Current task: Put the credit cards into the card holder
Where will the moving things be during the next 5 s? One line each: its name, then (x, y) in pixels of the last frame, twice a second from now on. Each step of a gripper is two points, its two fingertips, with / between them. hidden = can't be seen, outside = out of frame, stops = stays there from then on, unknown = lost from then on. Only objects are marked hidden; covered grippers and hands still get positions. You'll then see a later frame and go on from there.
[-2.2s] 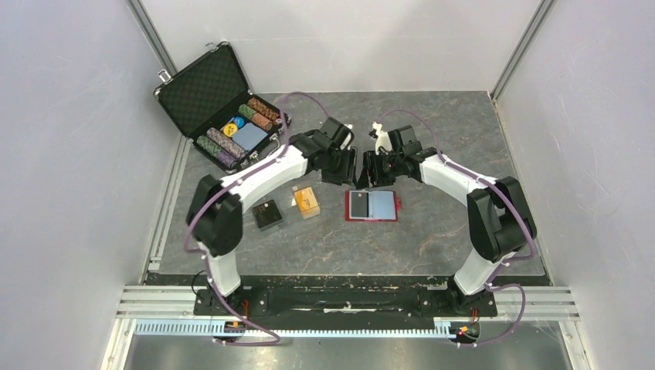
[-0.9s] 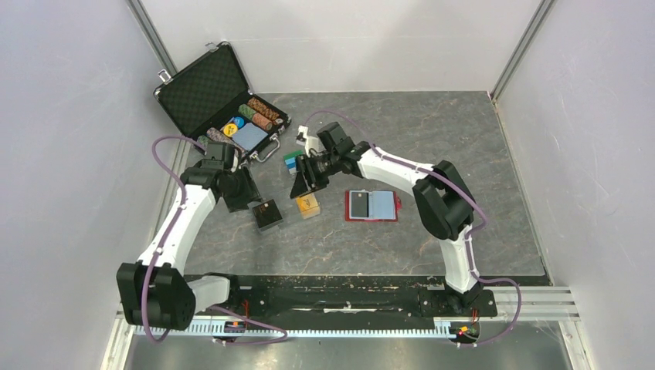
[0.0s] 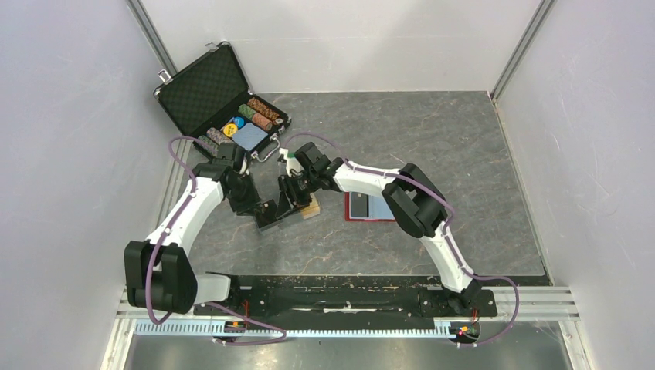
robot's right gripper: (277, 216)/(283, 215) (277, 217)/(277, 217) (275, 217)/(279, 216) (271, 212)/(272, 211) (276, 213)/(279, 212) (279, 213)/(282, 212) (277, 211)/(278, 211) (271, 209)/(271, 209) (273, 211)/(275, 210) (277, 213)/(279, 213) (272, 216)/(272, 216)

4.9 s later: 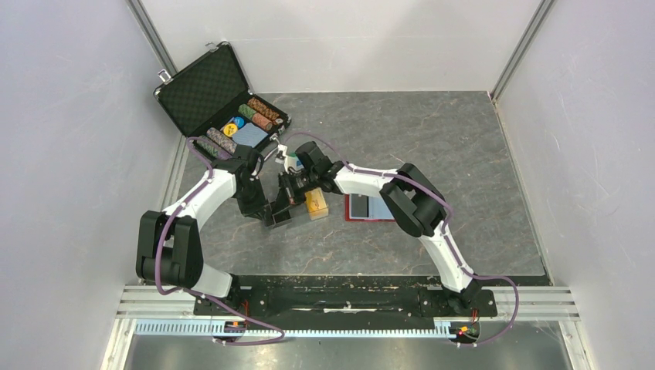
black credit card: (278, 211) (278, 211) (278, 210) (276, 195) (289, 179) (323, 164) (328, 160) (331, 160) (338, 165) (339, 169) (339, 172)
robot's left gripper: (264, 217)/(264, 217) (264, 218)/(264, 218) (265, 217)/(265, 217) (263, 217)/(263, 217) (259, 188)/(277, 182) (301, 168)/(311, 161) (332, 166)/(332, 166) (335, 165)/(335, 165) (343, 171)/(344, 170) (335, 174)/(339, 172) (337, 174)/(337, 174)
robot's right gripper: (273, 213)/(273, 213) (269, 221)/(272, 221) (272, 220)/(273, 220) (275, 217)/(275, 217) (296, 182)/(296, 182) (334, 171)/(334, 171) (335, 170)/(335, 170) (342, 157)/(346, 160) (339, 159)/(339, 159) (341, 164)/(341, 164) (342, 164)/(342, 164)

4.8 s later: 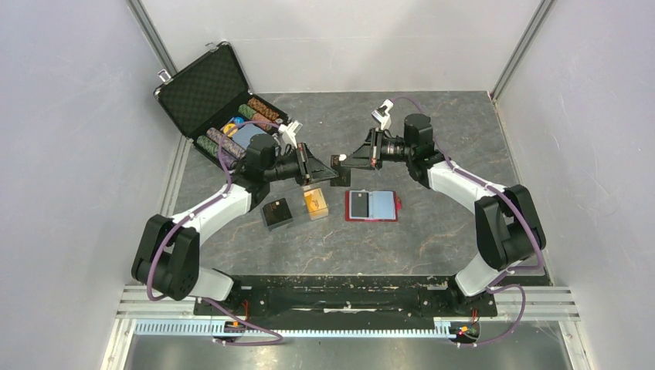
black credit card: (341, 171) (337, 174) (338, 181) (350, 189) (363, 189) (365, 199) stops
robot's left gripper: (337, 174)/(338, 174) (336, 175)/(336, 175) (332, 182)/(332, 182) (347, 193)/(347, 193) (358, 190)/(358, 190) (364, 201)/(364, 201) (361, 201)/(361, 201) (358, 202)/(358, 202) (359, 201)/(359, 201) (361, 204)/(361, 204) (360, 207)/(360, 207)
robot's right gripper: (342, 164)/(342, 164) (344, 158)/(353, 159) (363, 171)/(380, 171) (381, 180)/(399, 182) (394, 195)/(412, 199) (388, 205)/(406, 207) (393, 204)/(396, 204) (393, 209)/(393, 209) stops

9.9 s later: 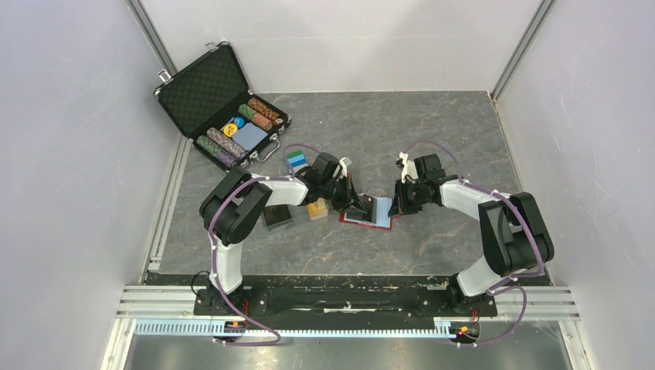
robot's left gripper: (367, 211)/(367, 211) (370, 213)/(370, 213) (366, 217)/(370, 215) (359, 213)/(370, 211) (367, 215)/(378, 214) (370, 216)/(384, 215) (359, 211)/(378, 214) (364, 212)/(379, 214) (370, 215)/(384, 216) (345, 203)/(361, 204) (319, 196)/(336, 195)

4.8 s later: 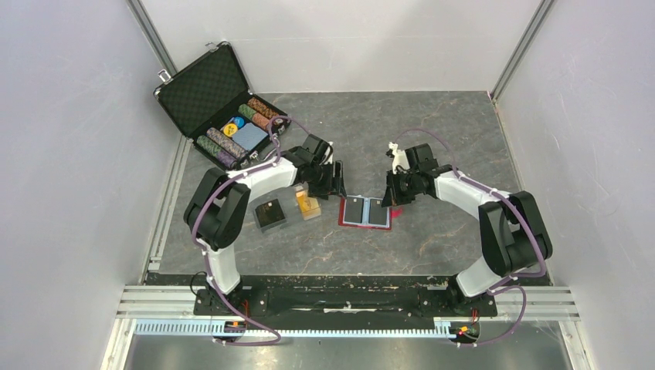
black credit card: (379, 213) (379, 213) (384, 213) (389, 215) (389, 215) (393, 216) (396, 219) stops
red card holder: (365, 213) (365, 213) (371, 213) (377, 214) (377, 214) (380, 215) (384, 217) stops
robot's left gripper: (328, 197)/(344, 196) (329, 198)/(344, 197) (342, 206)/(356, 204) (356, 200)/(365, 198) (352, 205)/(365, 204) (356, 209)/(367, 207) (365, 204)/(374, 202) (370, 209)/(378, 207) (354, 210)/(365, 208) (364, 209)/(373, 206) (374, 206)/(379, 203)

